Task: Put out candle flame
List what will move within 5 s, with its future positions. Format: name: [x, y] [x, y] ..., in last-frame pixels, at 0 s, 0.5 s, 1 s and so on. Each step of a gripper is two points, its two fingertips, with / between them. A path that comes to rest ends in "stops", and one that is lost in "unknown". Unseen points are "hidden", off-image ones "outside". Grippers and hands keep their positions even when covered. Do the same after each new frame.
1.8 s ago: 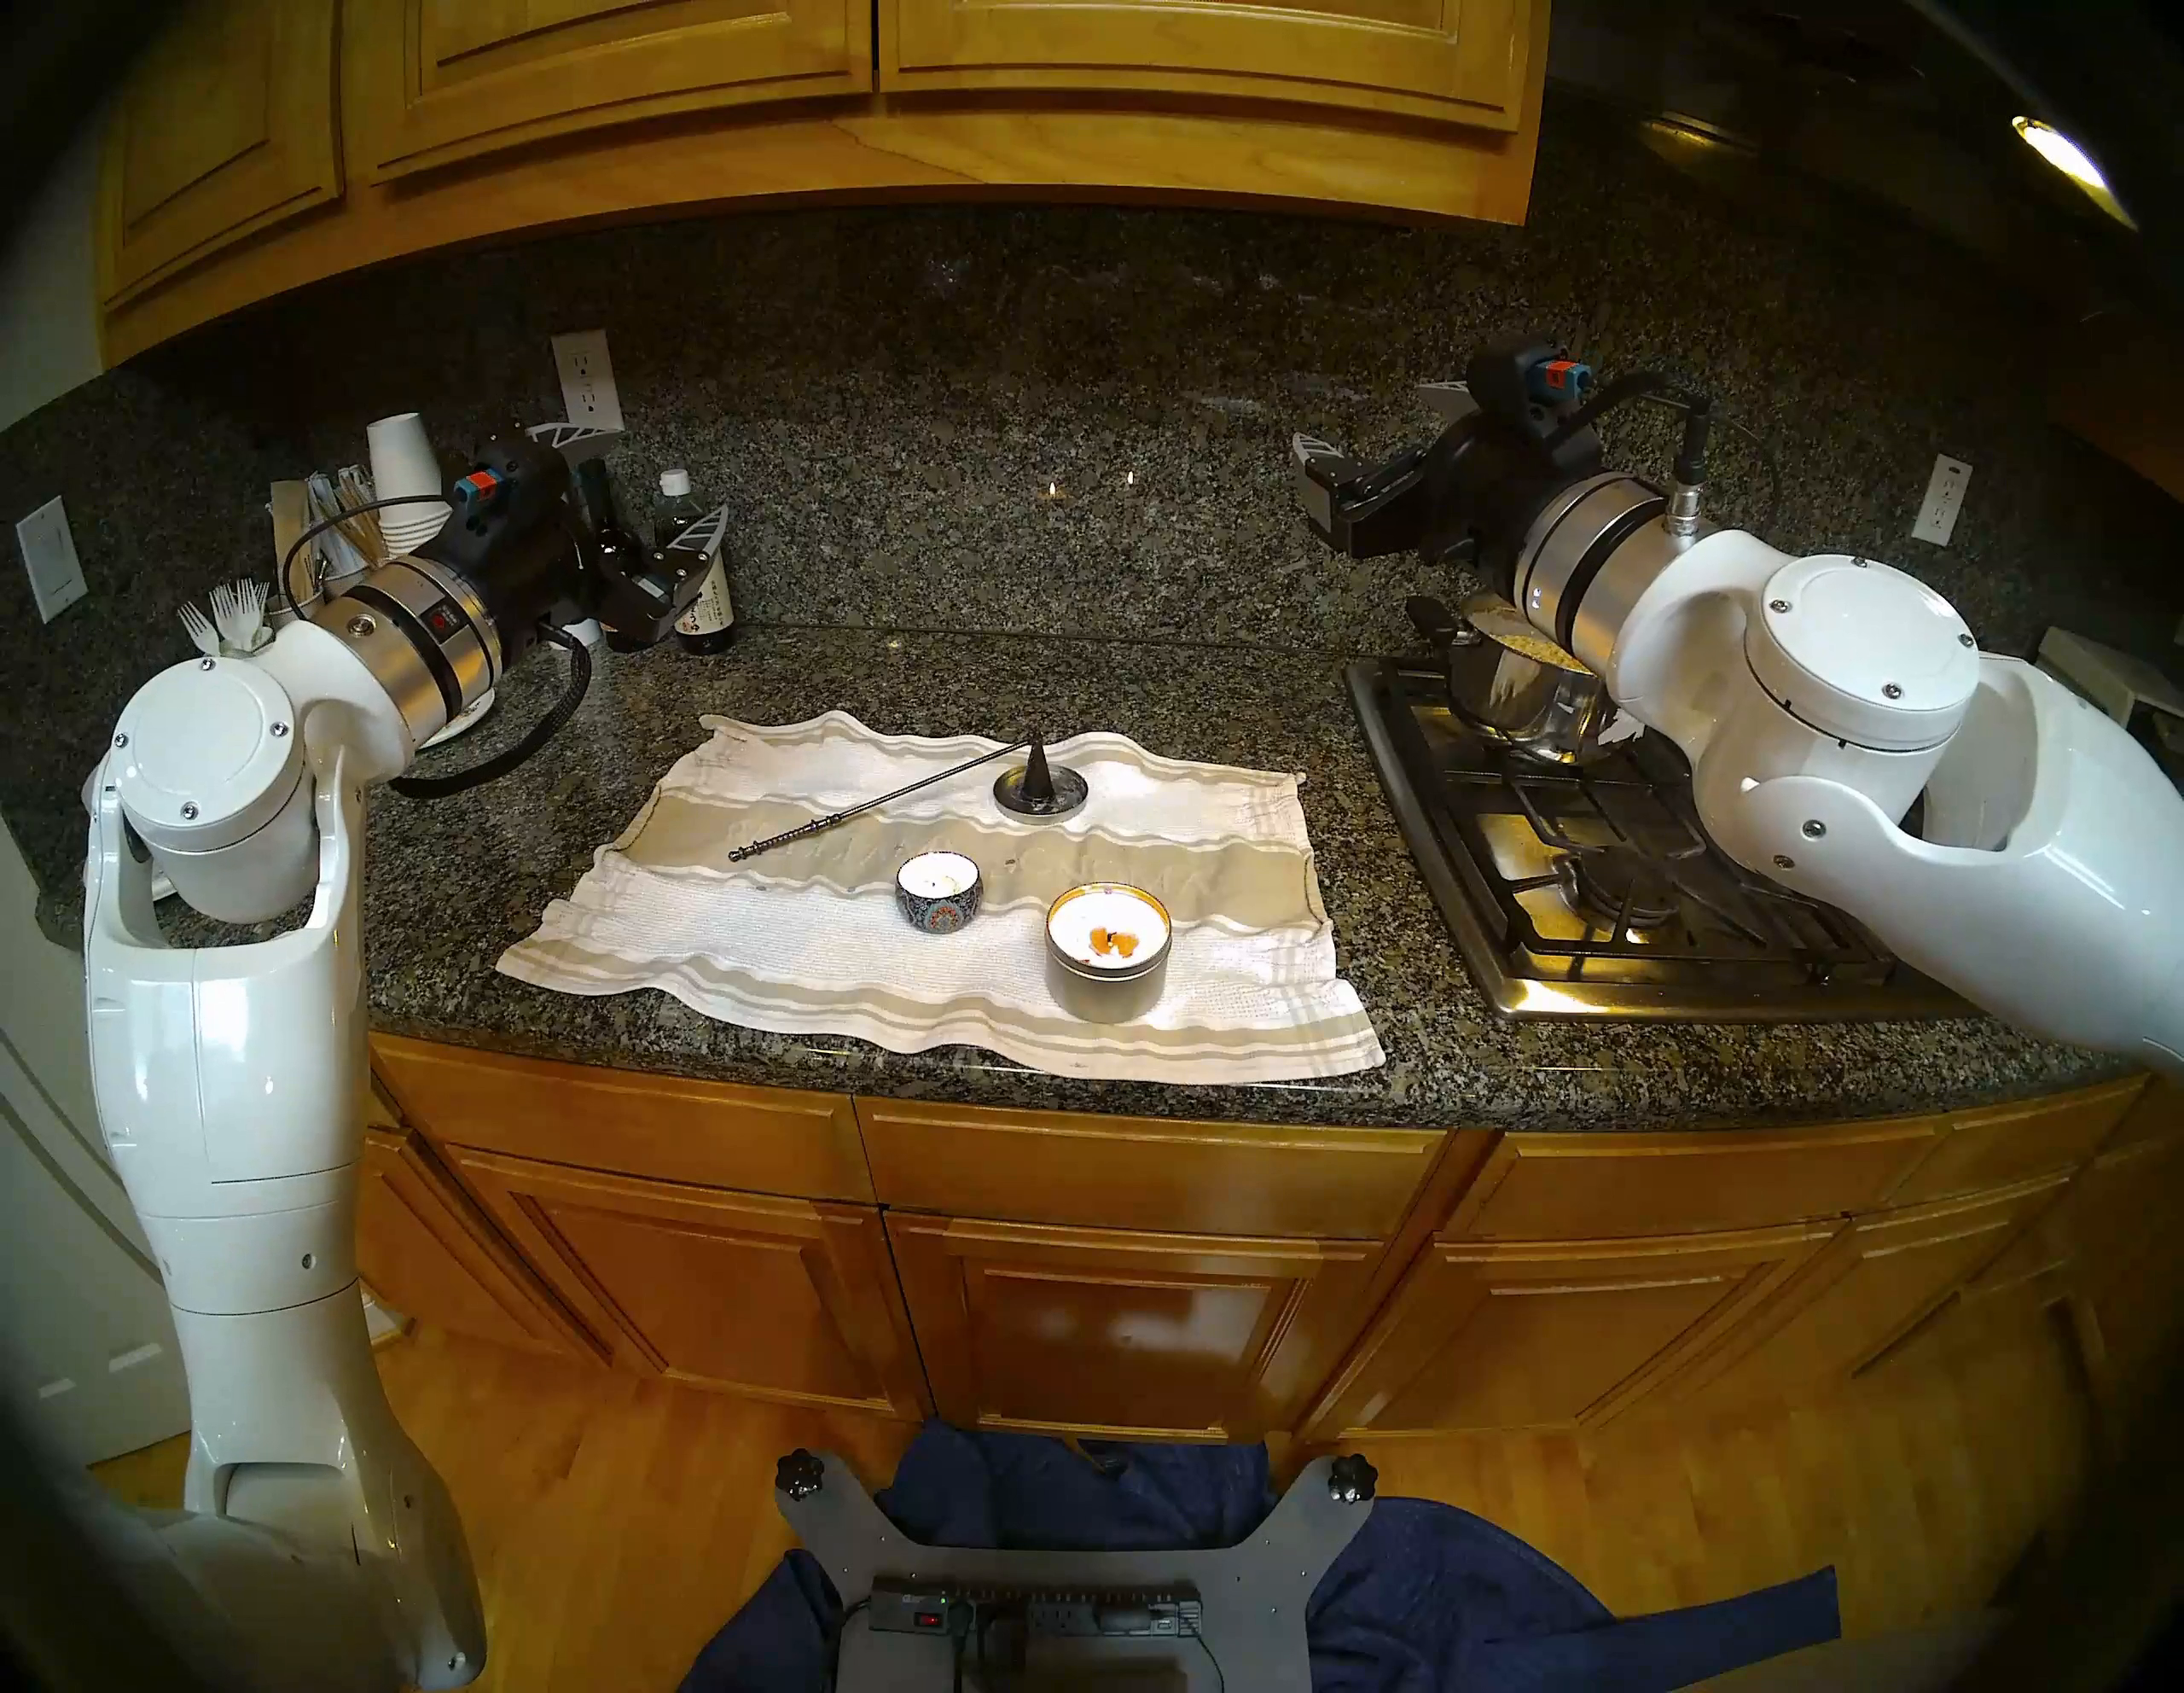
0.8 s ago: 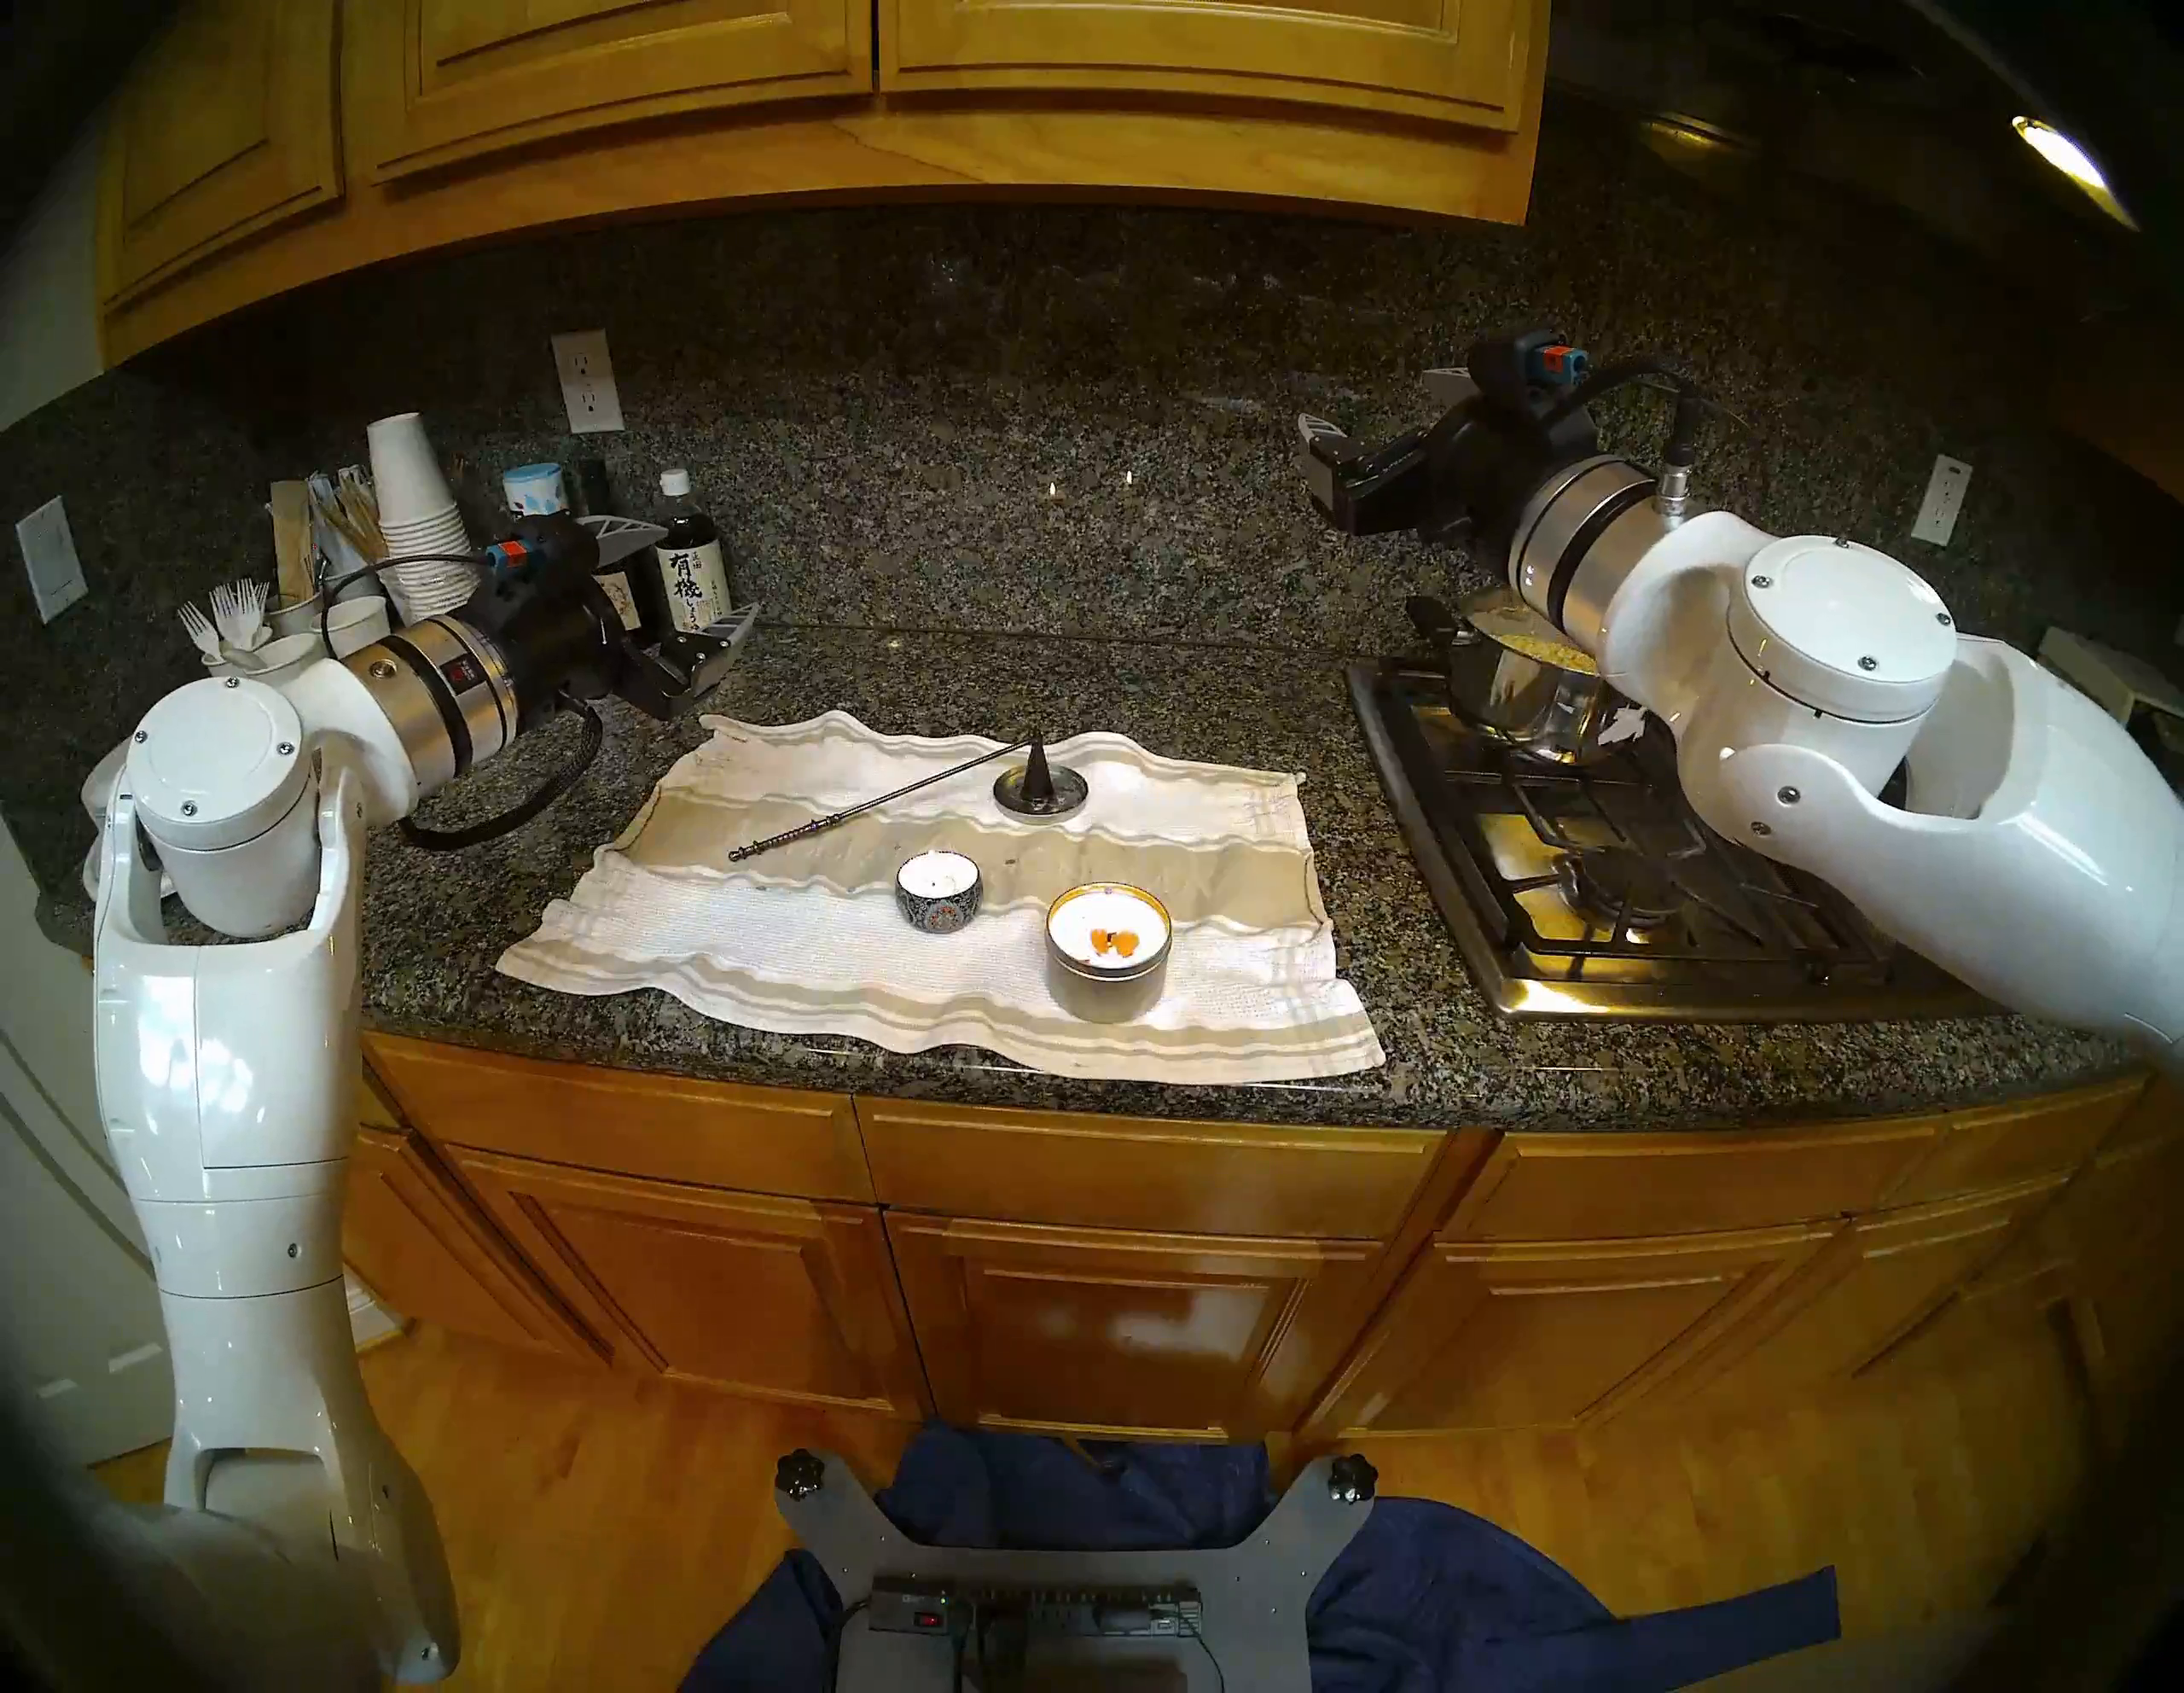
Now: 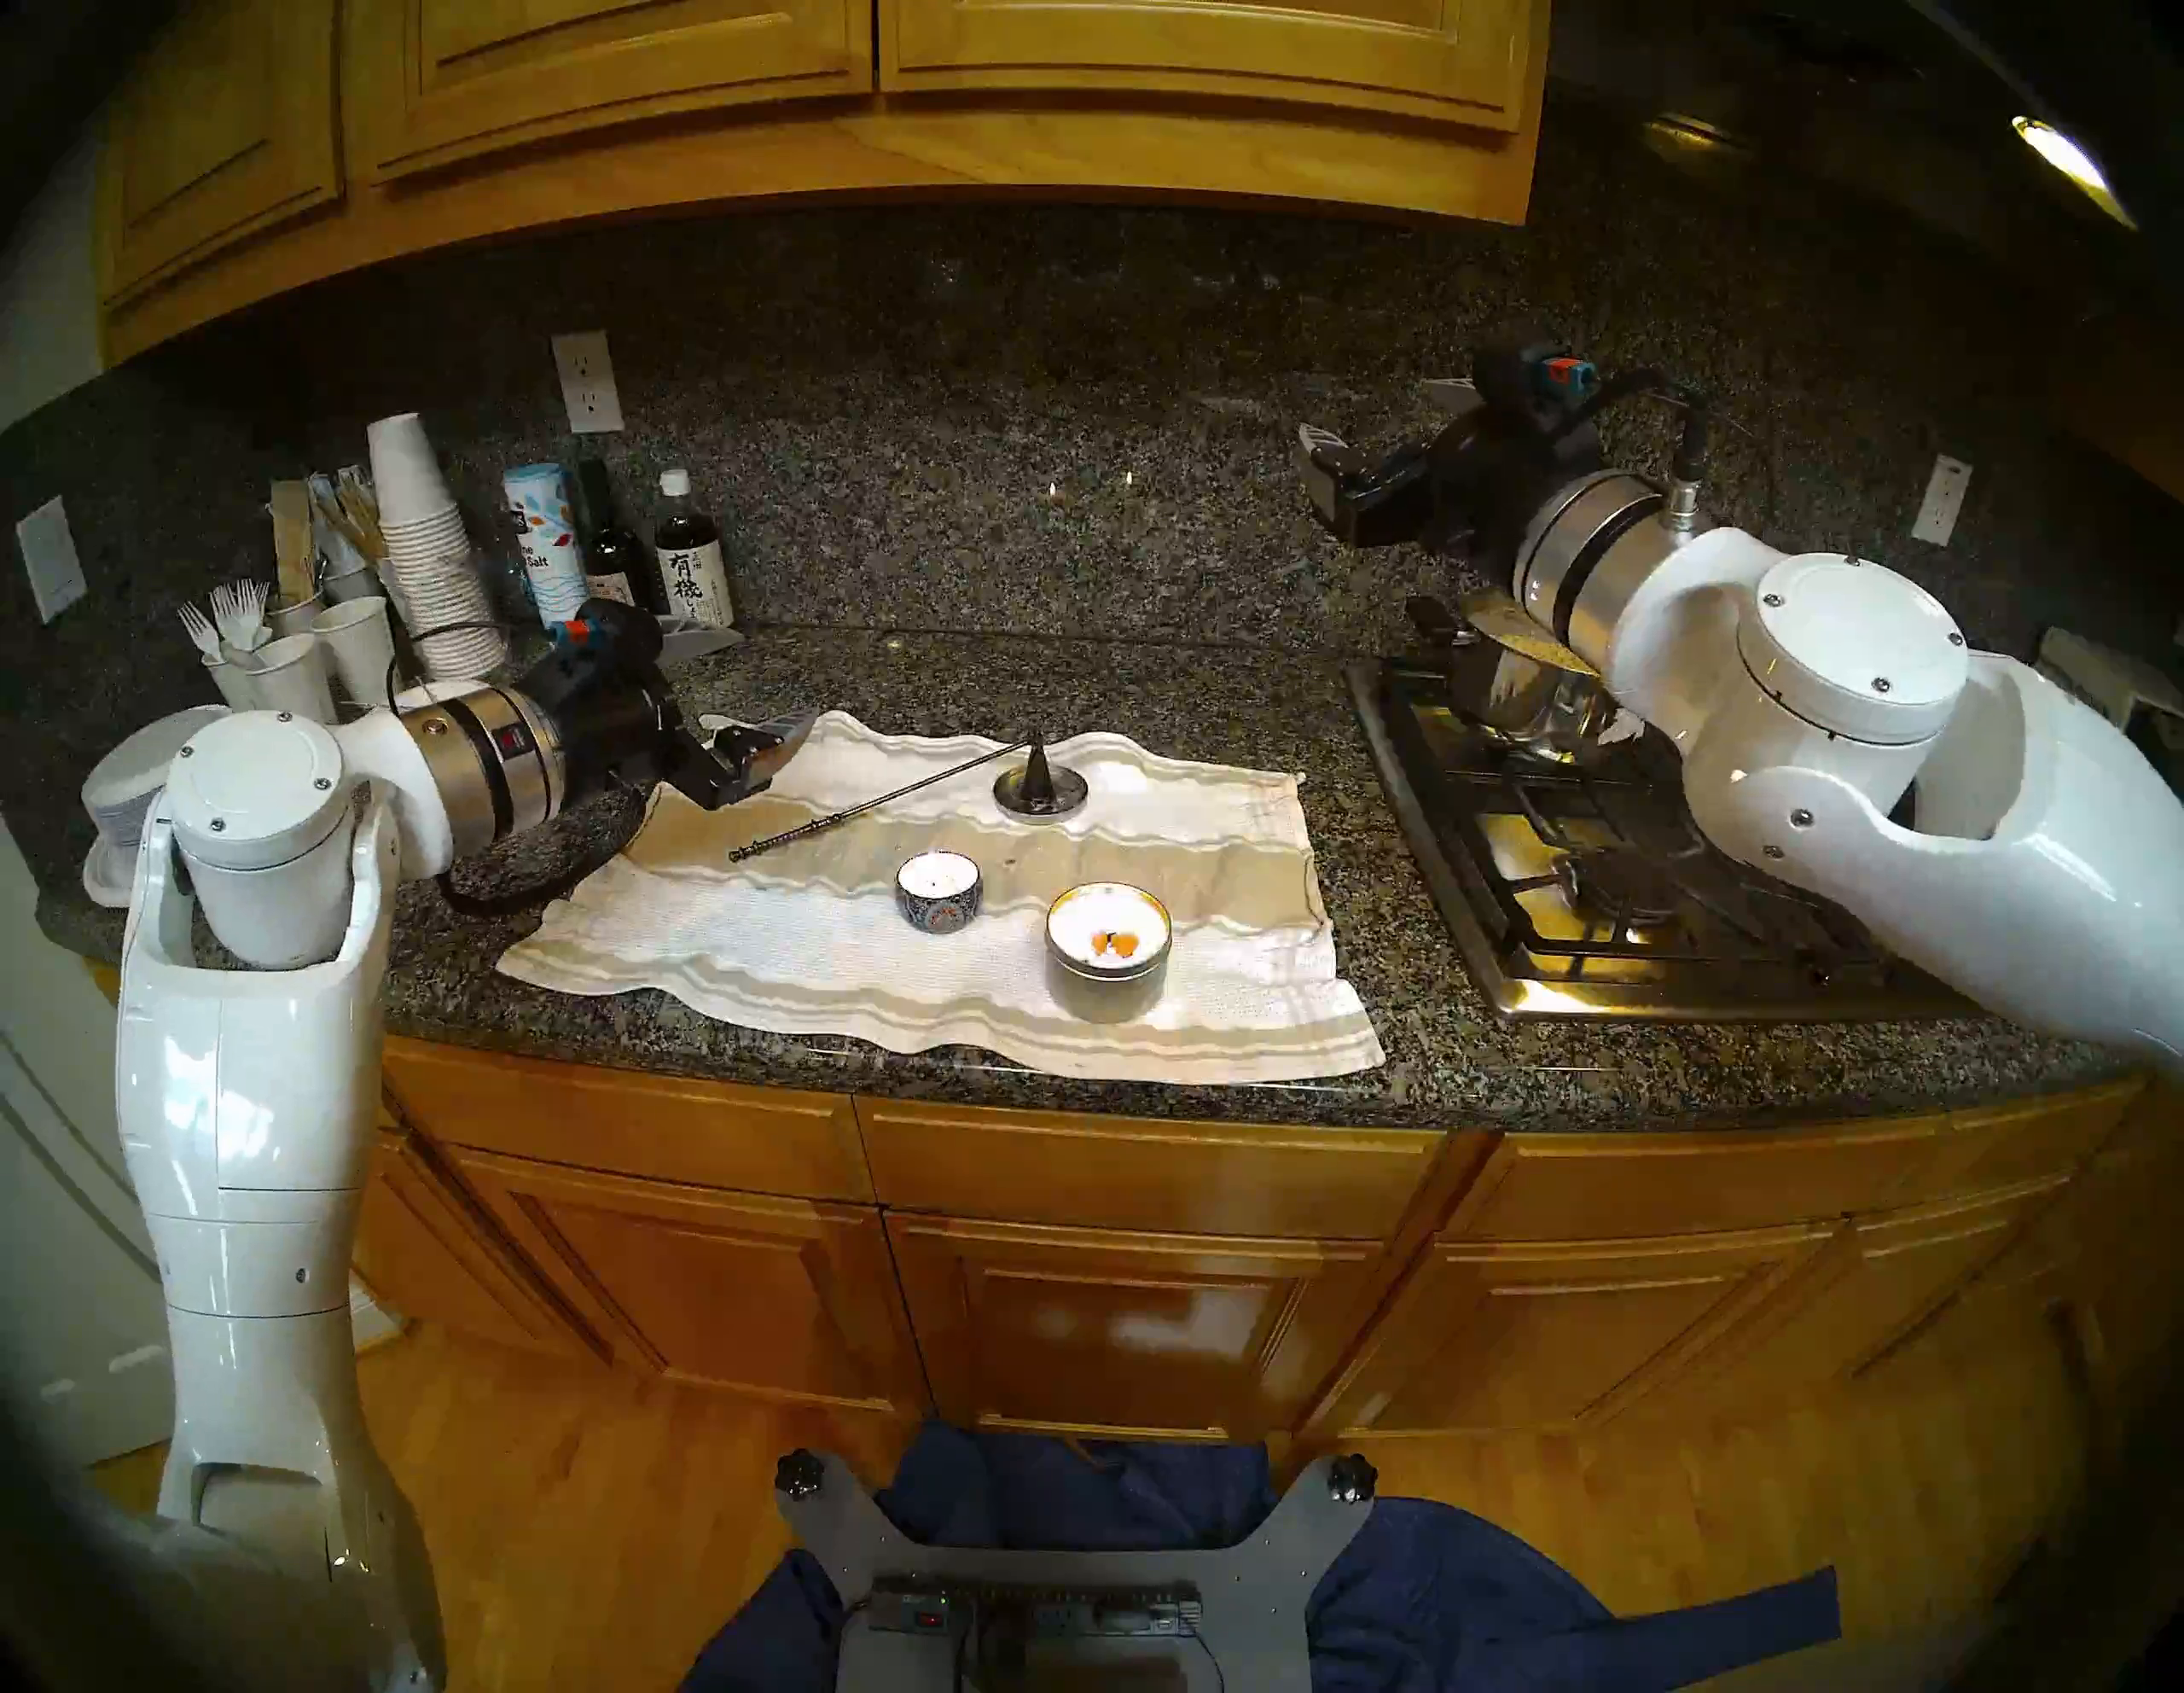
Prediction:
robot's left gripper: [691, 643]/[769, 721] [733, 724]/[800, 796] [744, 762]/[803, 832] [754, 762]/[806, 829] [776, 779]/[820, 835] [779, 789]/[820, 840] [786, 800]/[820, 842] [789, 815]/[810, 842] [802, 821]/[806, 827] [820, 810]/[823, 812] [793, 801]/[795, 804]
robot's right gripper: [1429, 387]/[1307, 437] [1433, 402]/[1312, 449] [1427, 414]/[1307, 459] [1415, 420]/[1296, 465] [1424, 425]/[1304, 470] [1432, 429]/[1311, 472] [1435, 434]/[1315, 475] [1420, 435]/[1300, 477] [1426, 435]/[1305, 477] stops

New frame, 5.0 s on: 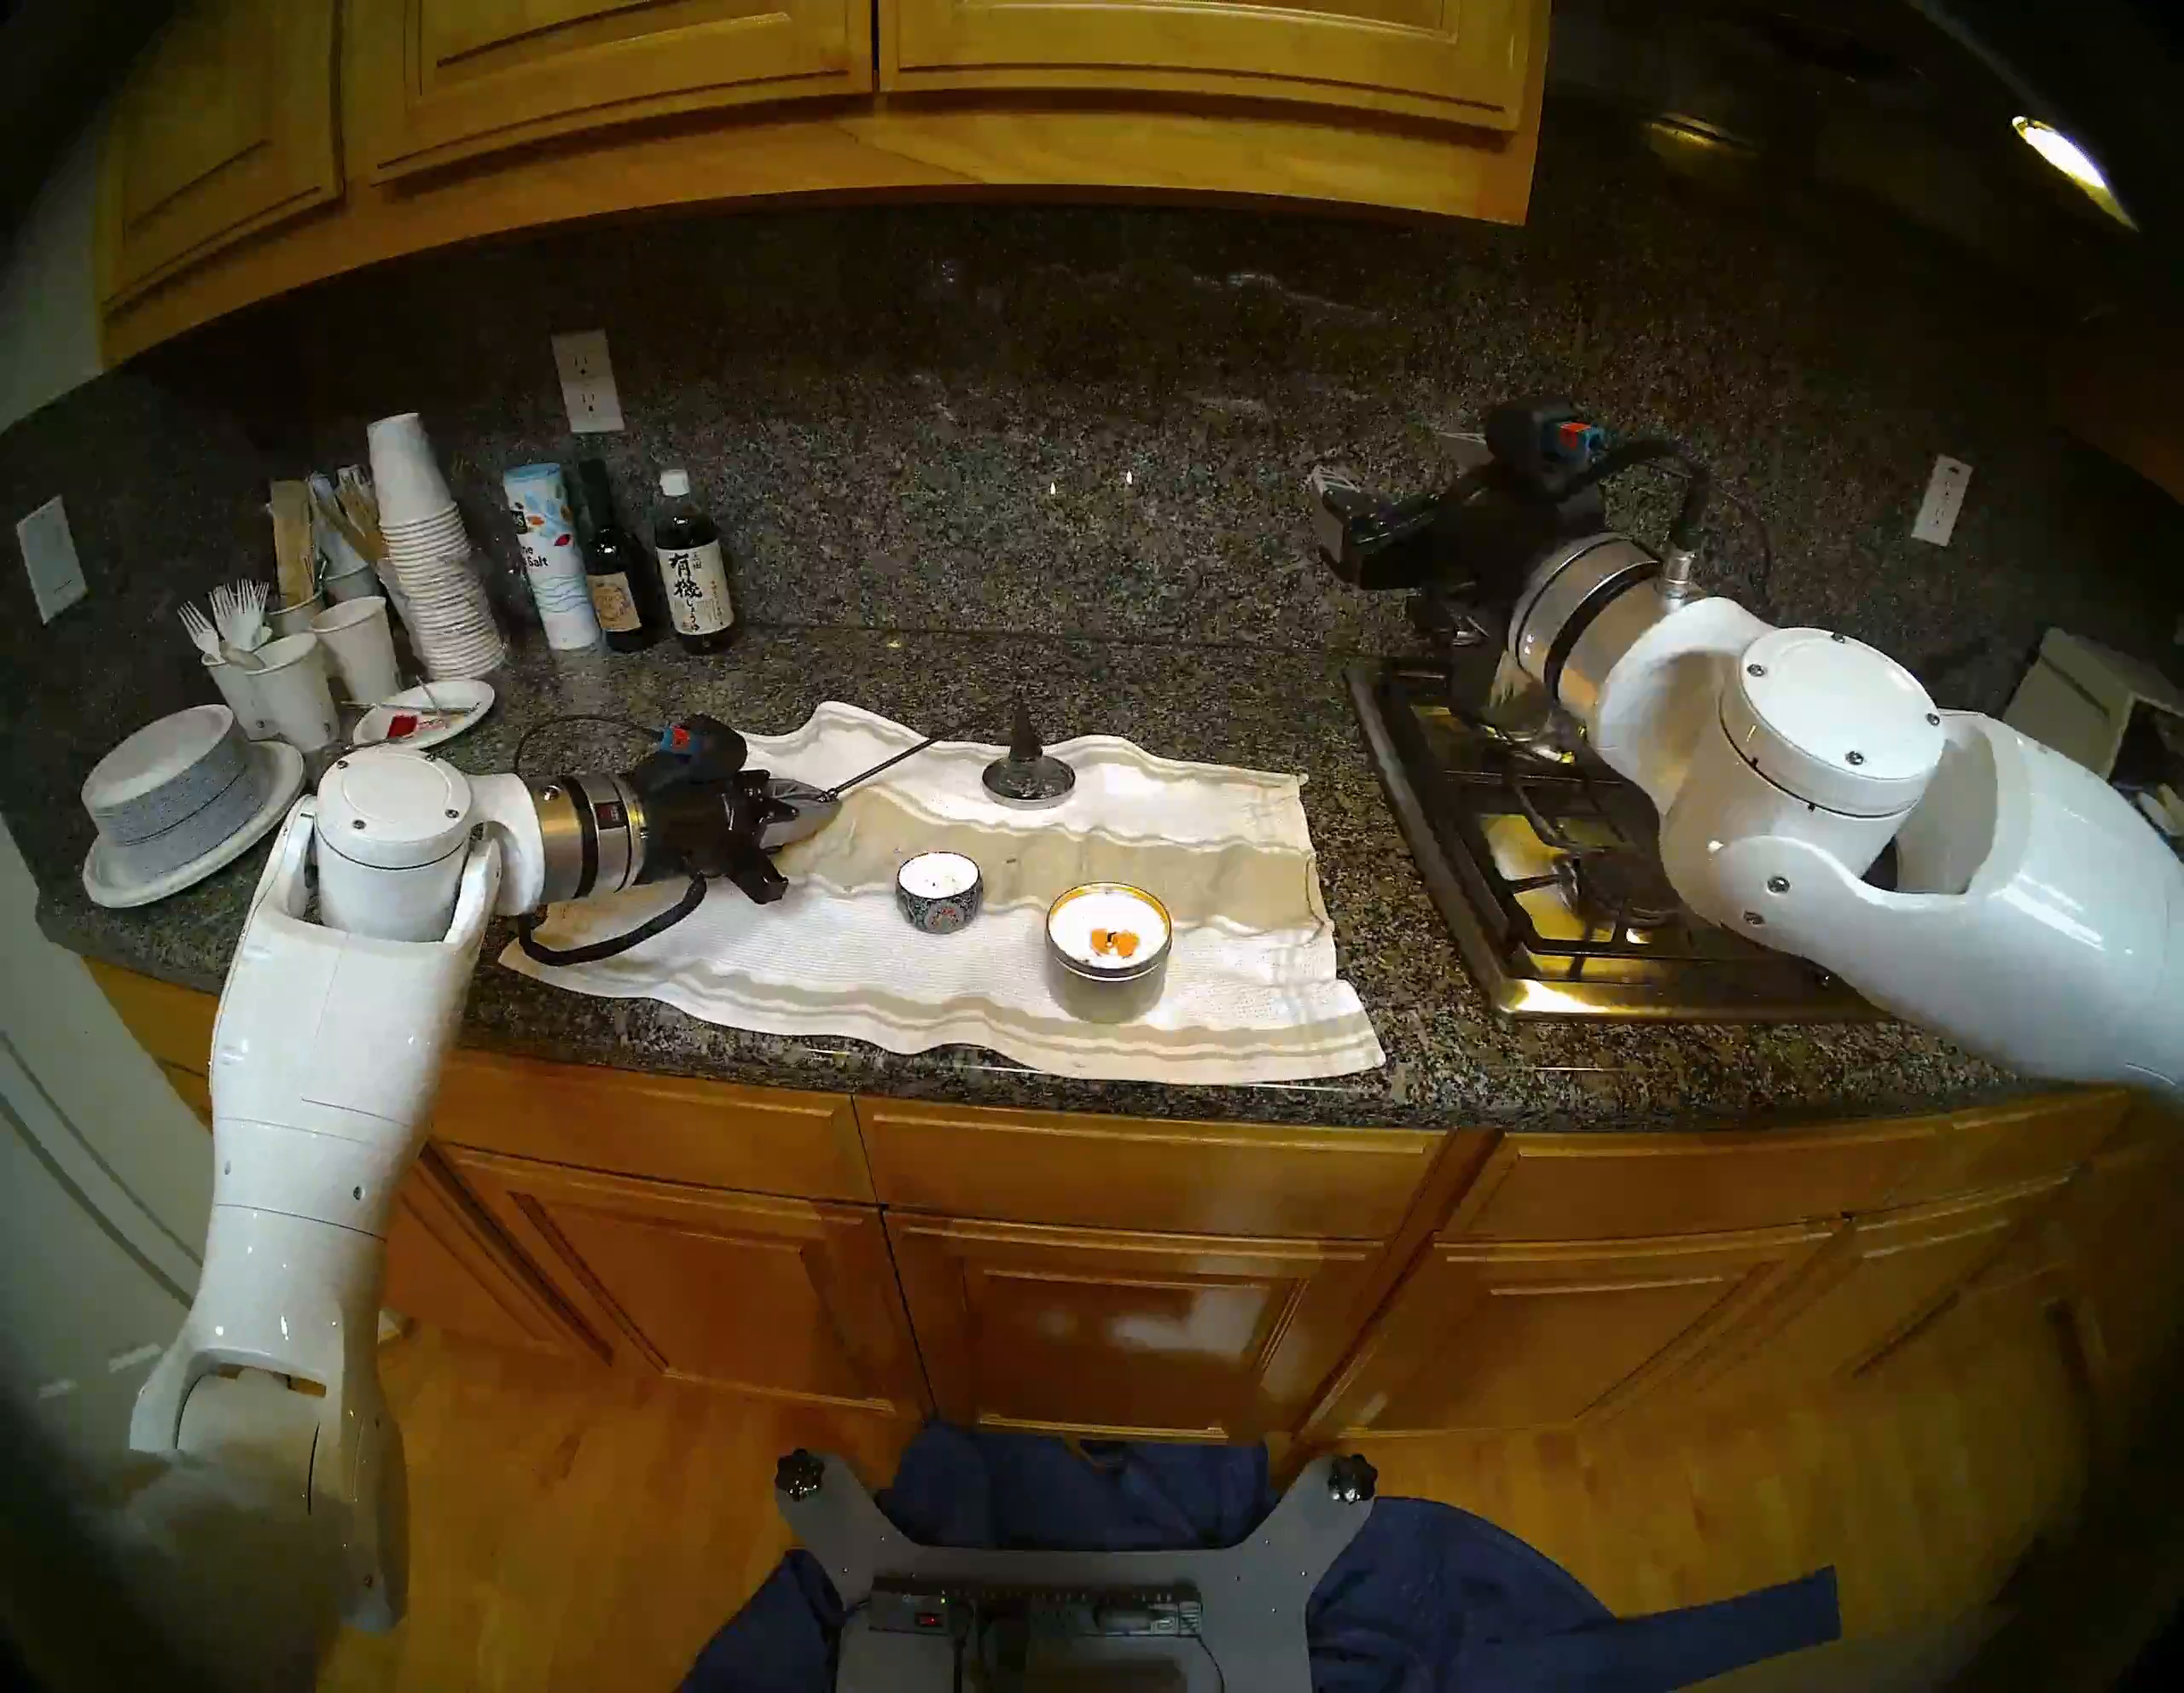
black long-handled candle snuffer: [891, 761] [895, 775] [900, 789] [897, 786] [892, 779] [887, 771] [880, 721] [822, 727] [851, 776] [878, 827] [903, 878]
robot's left gripper: [793, 801]/[795, 804] [797, 817]/[799, 820] [806, 825]/[811, 833] [807, 817]/[820, 837] [815, 819]/[830, 842] [801, 798]/[804, 802] [783, 760]/[785, 764] [701, 776]/[703, 779] [695, 834]/[697, 838] [703, 913]/[705, 917] [747, 958]/[750, 962]

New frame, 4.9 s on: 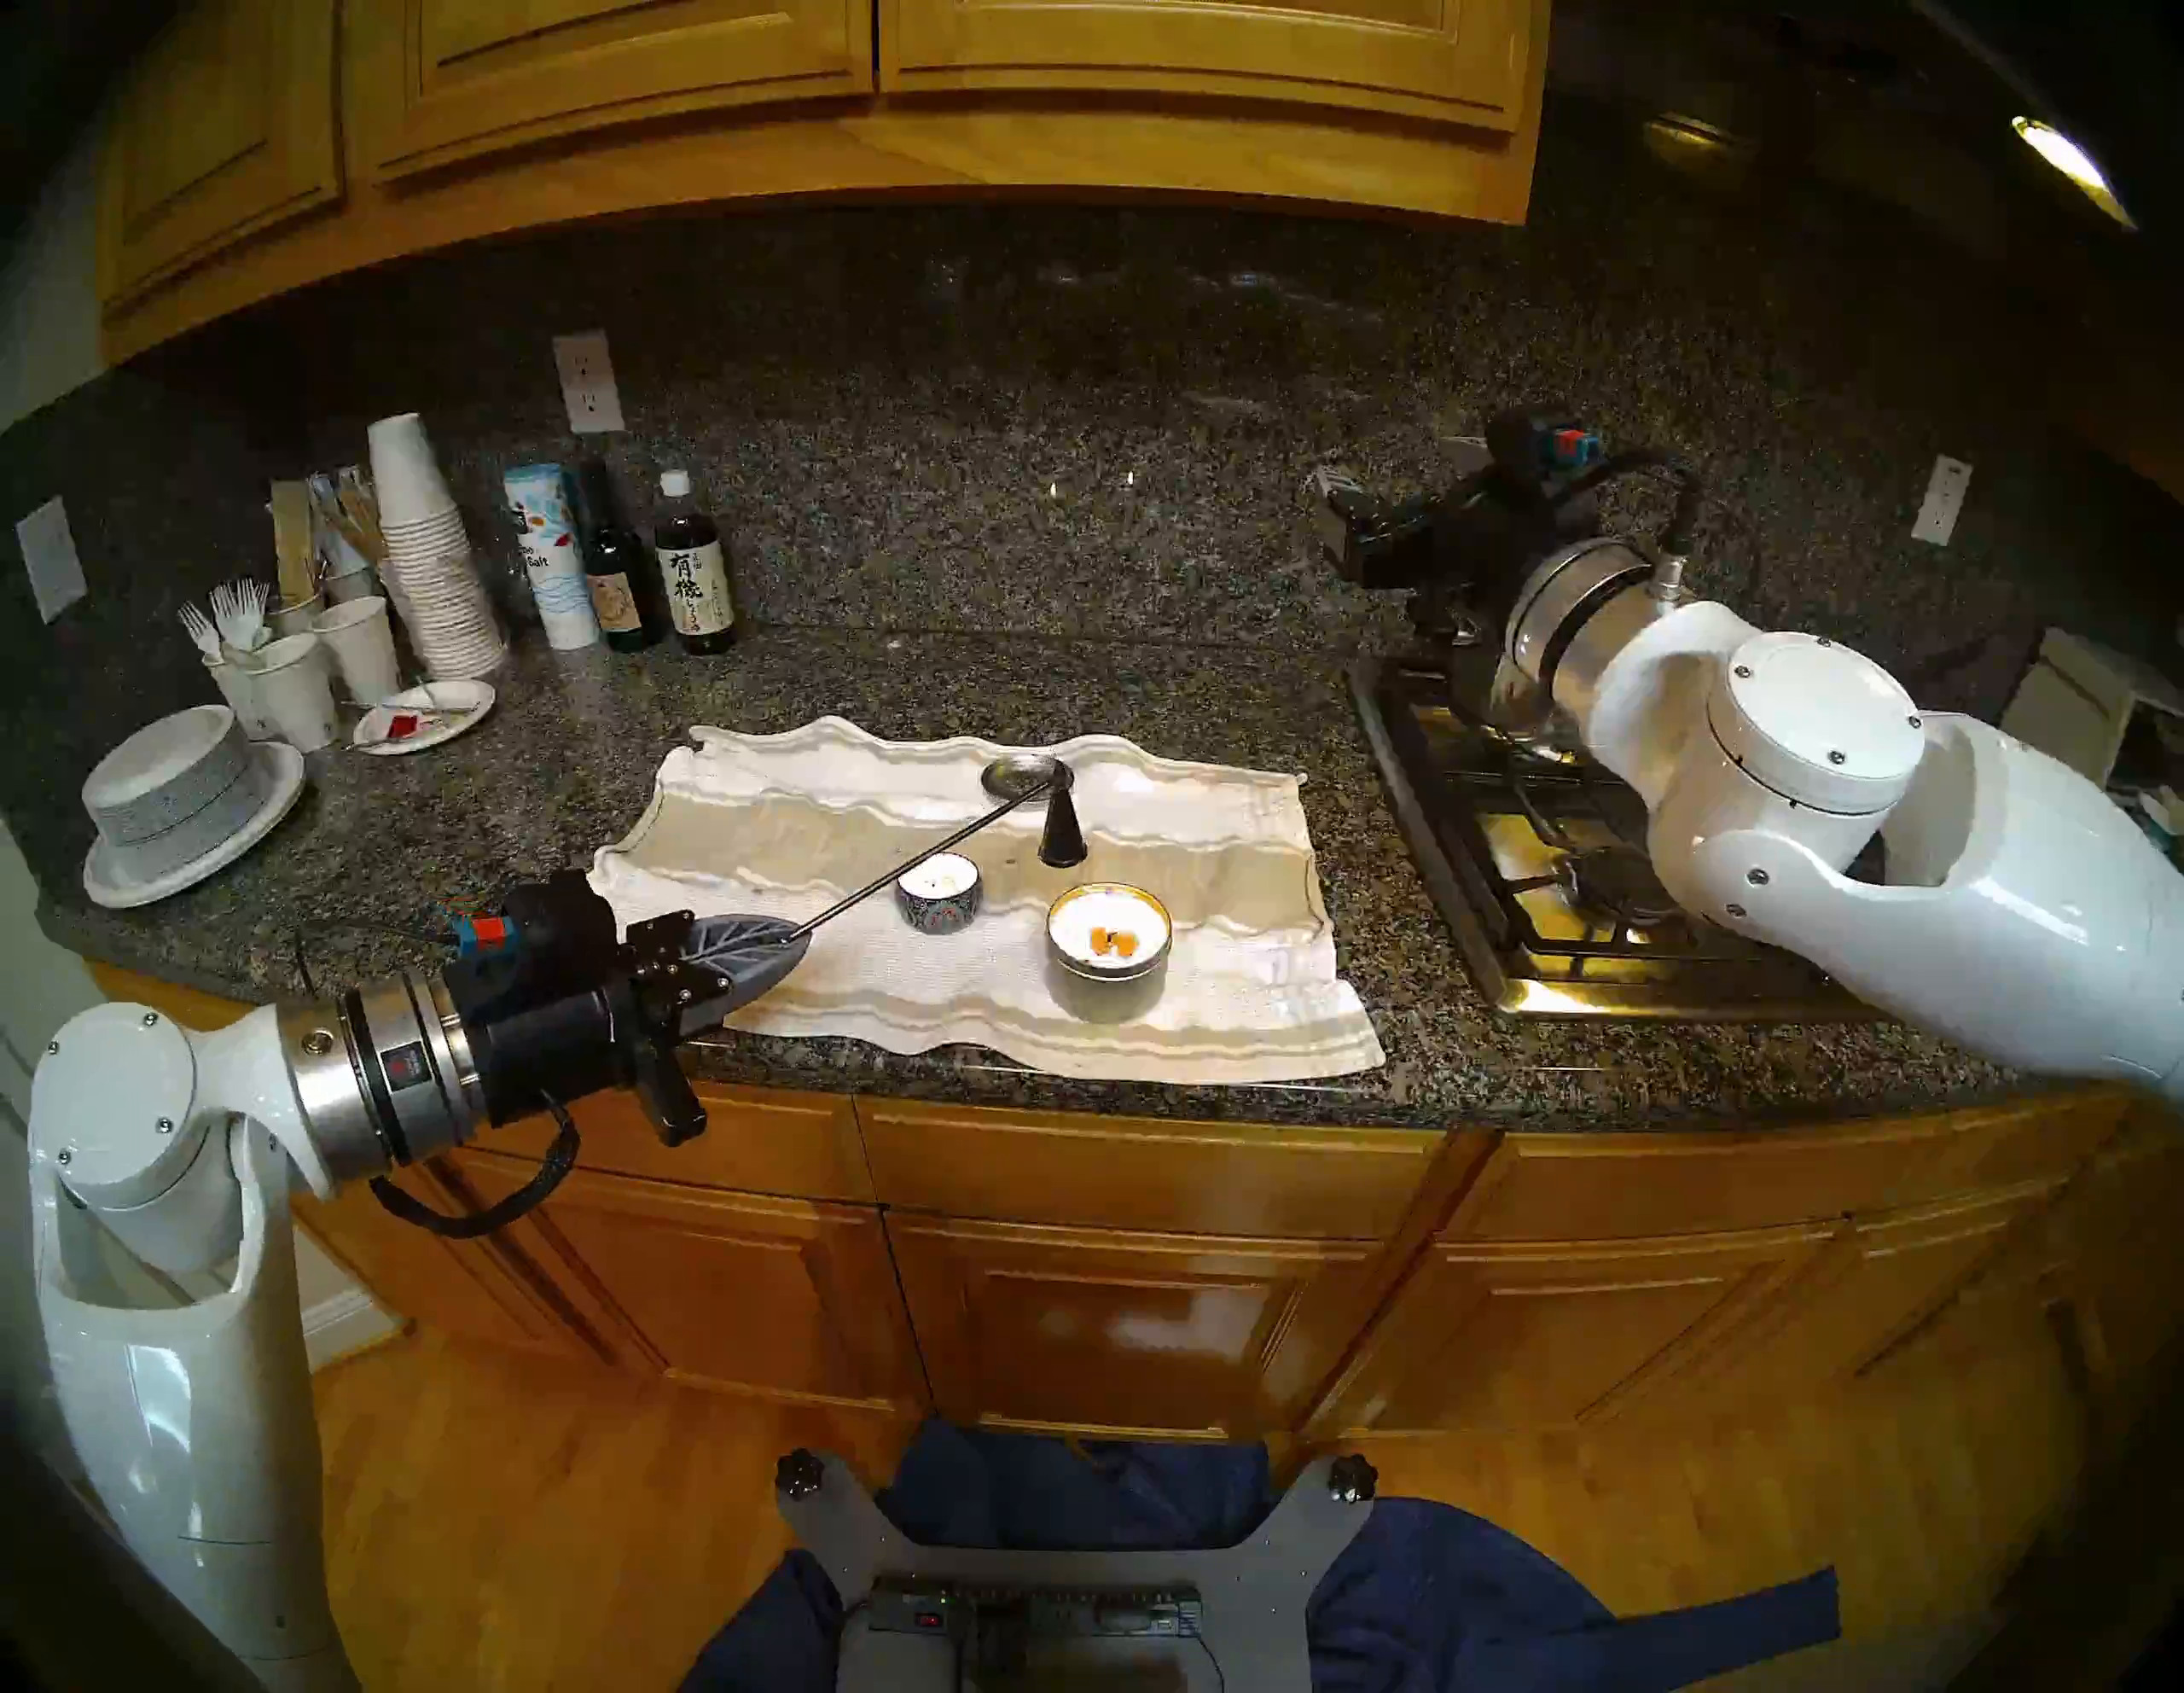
black long-handled candle snuffer: [897, 874] [927, 897] [947, 922] [951, 952] [952, 966] [952, 966] [948, 947] [944, 923] [939, 899] [873, 862] [820, 855]
robot's left gripper: [737, 950]/[739, 954] [776, 972]/[779, 976] [791, 996]/[793, 1001] [797, 1025]/[799, 1029] [803, 1034]/[805, 1038] [801, 1034]/[803, 1039] [796, 1034]/[798, 1038] [799, 1023]/[802, 1027] [786, 974]/[789, 979] [724, 938]/[727, 942] [663, 939]/[666, 942]

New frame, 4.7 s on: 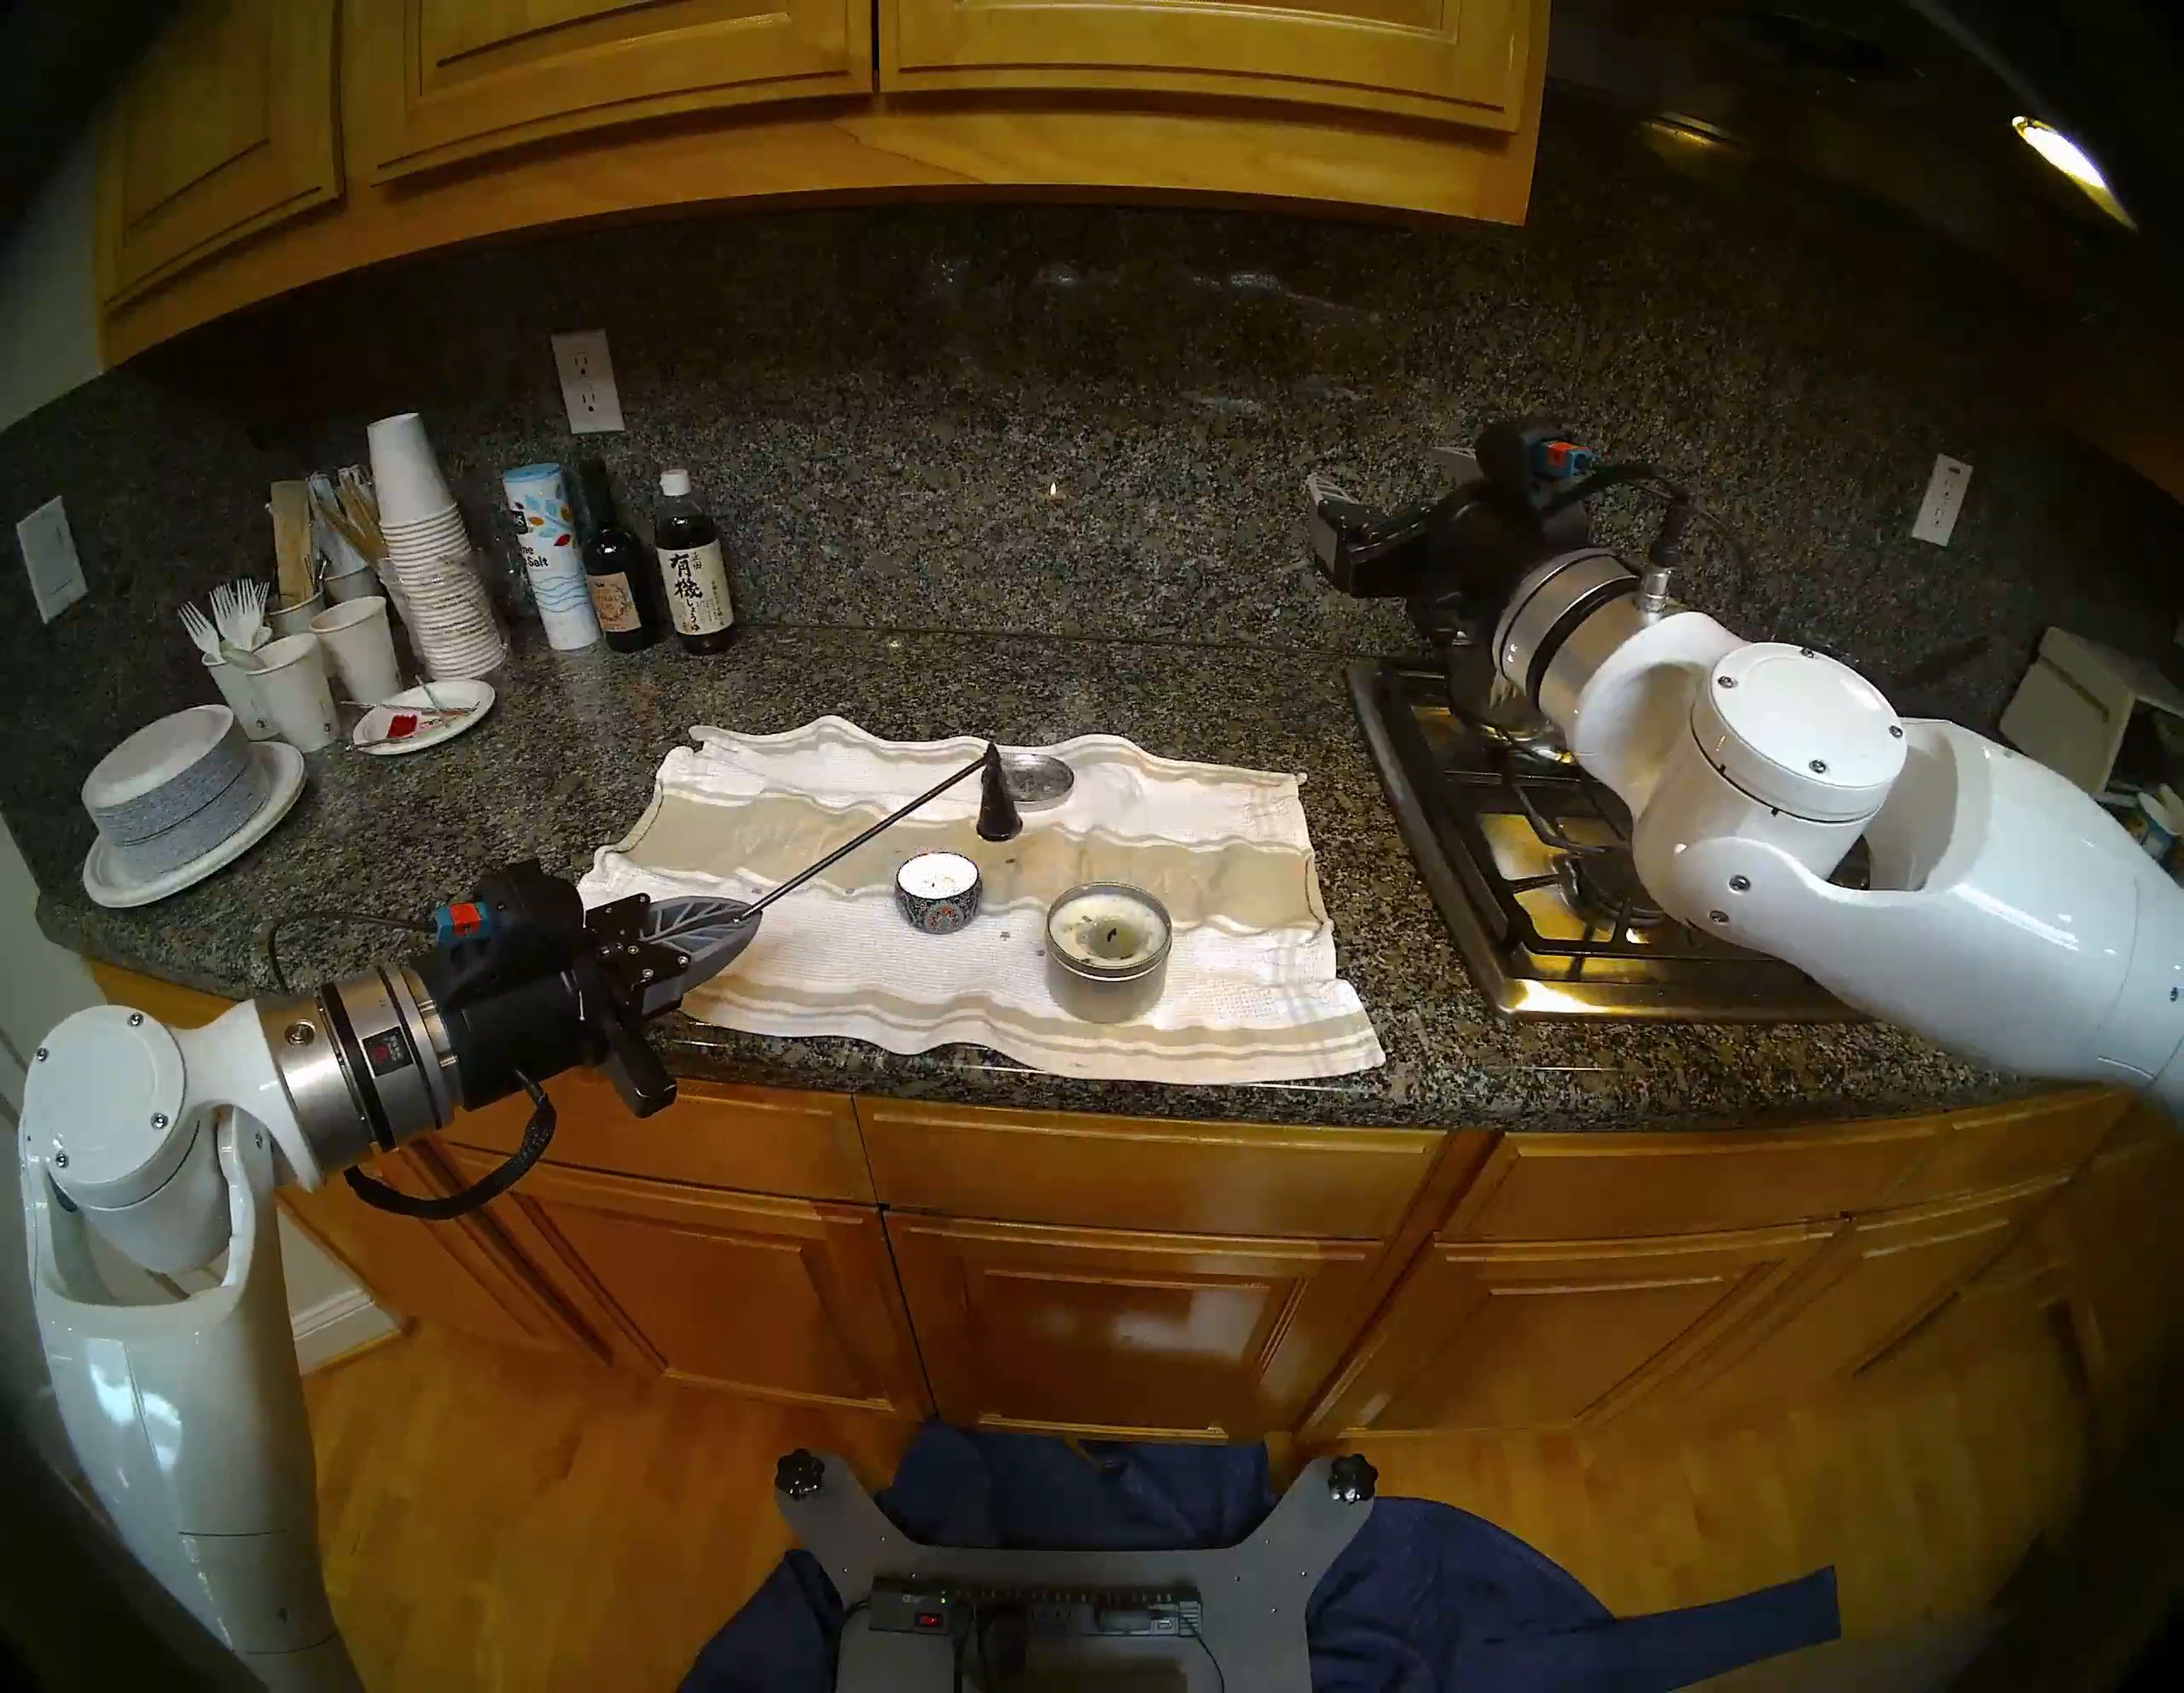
black long-handled candle snuffer: [840, 846] [807, 861] [790, 883] [792, 904] [793, 911] [795, 919] [793, 903] [788, 856] [795, 806] [825, 783] [830, 776]
robot's left gripper: [691, 931]/[693, 935] [659, 937]/[661, 941] [652, 955]/[654, 958] [657, 989]/[659, 993] [664, 1000]/[667, 1004] [665, 999]/[668, 1003] [660, 987]/[662, 991] [643, 931]/[645, 934] [668, 875]/[671, 879] [713, 837]/[715, 840] [724, 820]/[726, 823]

